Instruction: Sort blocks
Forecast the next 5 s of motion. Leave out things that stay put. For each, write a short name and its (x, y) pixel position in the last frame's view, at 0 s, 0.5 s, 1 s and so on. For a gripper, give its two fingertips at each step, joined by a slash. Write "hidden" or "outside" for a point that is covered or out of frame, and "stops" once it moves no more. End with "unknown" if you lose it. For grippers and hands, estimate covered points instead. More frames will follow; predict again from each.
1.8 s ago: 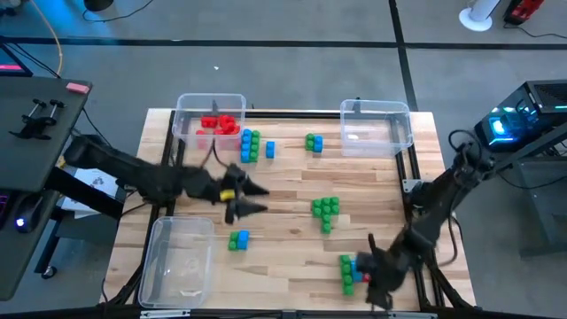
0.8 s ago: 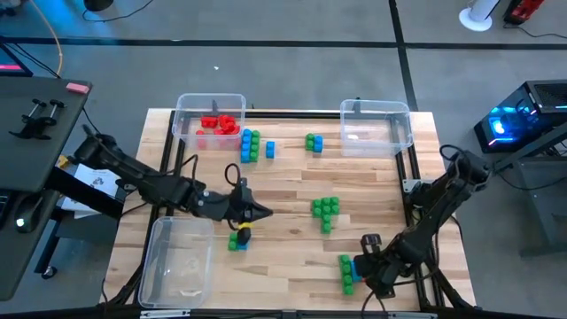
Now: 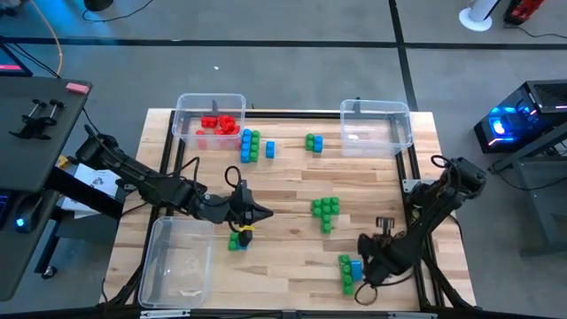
red block: hidden hidden hidden hidden (288, 171) (278, 179) (269, 185) (269, 186) (265, 182) (244, 162) (223, 142)
robot's left gripper: (273, 214)/(273, 214) (273, 213)/(273, 213) (273, 213)/(273, 213) (269, 209)/(269, 209) (259, 177)/(261, 194) (265, 171)/(269, 193) (269, 175)/(271, 197) (274, 180)/(276, 195) (271, 175)/(272, 183) (214, 121)/(220, 126) (205, 122)/(210, 125)
robot's right gripper: (378, 243)/(378, 243) (361, 210)/(361, 210) (355, 178)/(355, 178) (301, 177)/(301, 177) (292, 171)/(292, 171) (280, 182)/(280, 182) (274, 188)/(274, 188) (274, 187)/(274, 187) (276, 180)/(275, 179) (284, 177)/(283, 170) (285, 181)/(283, 176)

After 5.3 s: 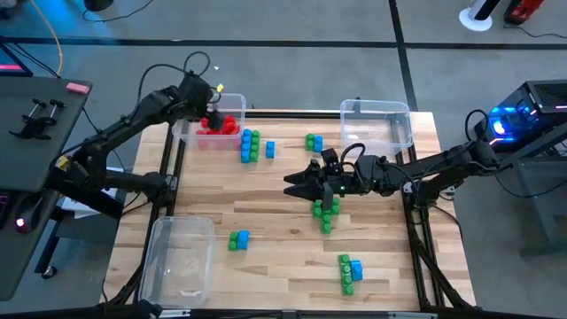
small blue block: (243, 239) (243, 239) (243, 239) (243, 239) (245, 242) (249, 247) (249, 248) (251, 249) (256, 243) (271, 202) (280, 194)
robot's left gripper: (204, 108)/(218, 117) (247, 142)/(256, 152) (244, 240)/(258, 252) (238, 224)/(254, 235) (239, 233)/(253, 246) (251, 233)/(264, 246) (241, 239)/(257, 249) (244, 242)/(260, 251) (250, 246)/(257, 251) (271, 201)/(274, 207) (277, 190)/(277, 197)
robot's right gripper: (285, 185)/(284, 179) (288, 186)/(285, 179) (311, 184)/(305, 176) (309, 187)/(304, 180) (308, 186)/(303, 180) (308, 188)/(303, 180) (307, 190)/(303, 183) (307, 192)/(304, 185) (308, 192)/(304, 185) (322, 183)/(315, 174) (290, 201)/(289, 189)

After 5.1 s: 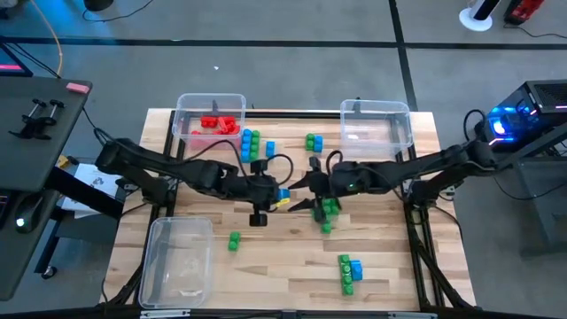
small blue block: (281, 194) (287, 195) (288, 192) (312, 169) (371, 119) (371, 122) (366, 130) stops
robot's left gripper: (279, 191)/(279, 199) (286, 192)/(286, 200) (287, 191)/(287, 200) (251, 172)/(253, 184) (255, 187)/(258, 195) (258, 200)/(260, 207) (257, 197)/(259, 204) (263, 190)/(264, 197) stops
robot's right gripper: (289, 200)/(288, 189) (289, 196)/(289, 185) (289, 191)/(289, 190) (308, 167)/(308, 167) (377, 122)/(377, 122) (375, 122)/(381, 121) (361, 134)/(371, 132) (334, 192)/(336, 189) (358, 270)/(358, 270) (359, 280)/(359, 280) (354, 269)/(354, 269)

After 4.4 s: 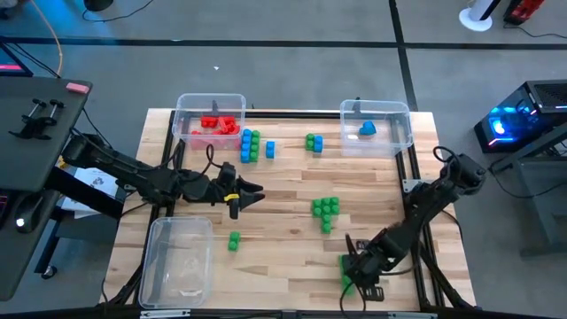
small blue block: hidden hidden hidden hidden hidden hidden hidden (349, 164) (359, 137) (359, 136) (356, 142)
robot's left gripper: (263, 190)/(265, 197) (263, 190)/(265, 197) (263, 190)/(264, 197) (262, 191)/(264, 198) (262, 191)/(264, 198) (261, 189)/(264, 196) (248, 164)/(248, 173) (246, 165)/(246, 173) (267, 156)/(268, 162) (267, 108)/(271, 113) (259, 104)/(261, 110)
robot's right gripper: (362, 282)/(362, 282) (351, 274)/(351, 274) (361, 252)/(361, 252) (375, 262)/(375, 260) (371, 263)/(361, 250) (368, 257)/(361, 249) (355, 234)/(354, 233) (370, 129)/(370, 129) (366, 114)/(371, 113) (347, 109)/(356, 106) (311, 126)/(312, 126)

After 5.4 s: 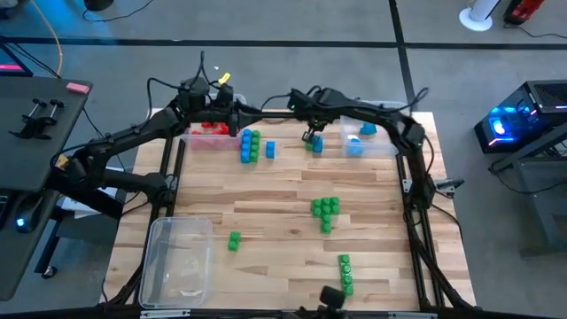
small blue block: (318, 144) (318, 144) (318, 144) (318, 144) (318, 144) (317, 149) (315, 164) (313, 178) (311, 184) stops
robot's left gripper: (260, 112)/(262, 118) (260, 112)/(262, 117) (260, 112)/(262, 117) (260, 112)/(262, 117) (260, 112)/(262, 117) (260, 113)/(262, 119) (259, 116)/(261, 122) (259, 122)/(261, 127) (260, 124)/(262, 130) (261, 128)/(263, 135) (261, 128)/(262, 135)
robot's right gripper: (317, 124)/(317, 124) (321, 124)/(321, 124) (319, 131)/(319, 131) (319, 129)/(319, 129) (319, 128)/(319, 128) (320, 133)/(320, 133) (317, 147)/(317, 147) (309, 168)/(309, 168) (311, 160)/(311, 160) (319, 171)/(319, 171) (316, 169)/(316, 169)

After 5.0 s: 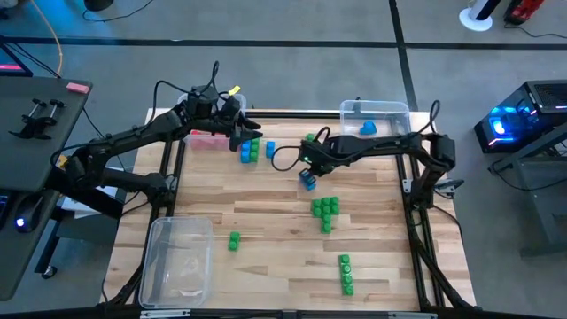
small blue block: (307, 181) (307, 182) hidden hidden hidden hidden (309, 176) (308, 175) (307, 174) (297, 162) (288, 149)
robot's left gripper: (261, 128)/(262, 135) (261, 128)/(262, 134) (261, 128)/(262, 134) (261, 128)/(262, 135) (260, 131)/(262, 137) (281, 139)/(283, 147) (305, 169)/(305, 178) (308, 174)/(308, 183) (310, 178)/(310, 183) (297, 162)/(296, 168) (286, 145)/(286, 151)
robot's right gripper: (316, 169)/(316, 169) (309, 186)/(309, 186) (323, 179)/(323, 179) (313, 187)/(313, 187) (320, 179)/(320, 179) (332, 169)/(332, 169) (338, 158)/(338, 158) (336, 162)/(336, 162) (336, 161)/(336, 161) (314, 152)/(315, 151) (295, 148)/(298, 135)

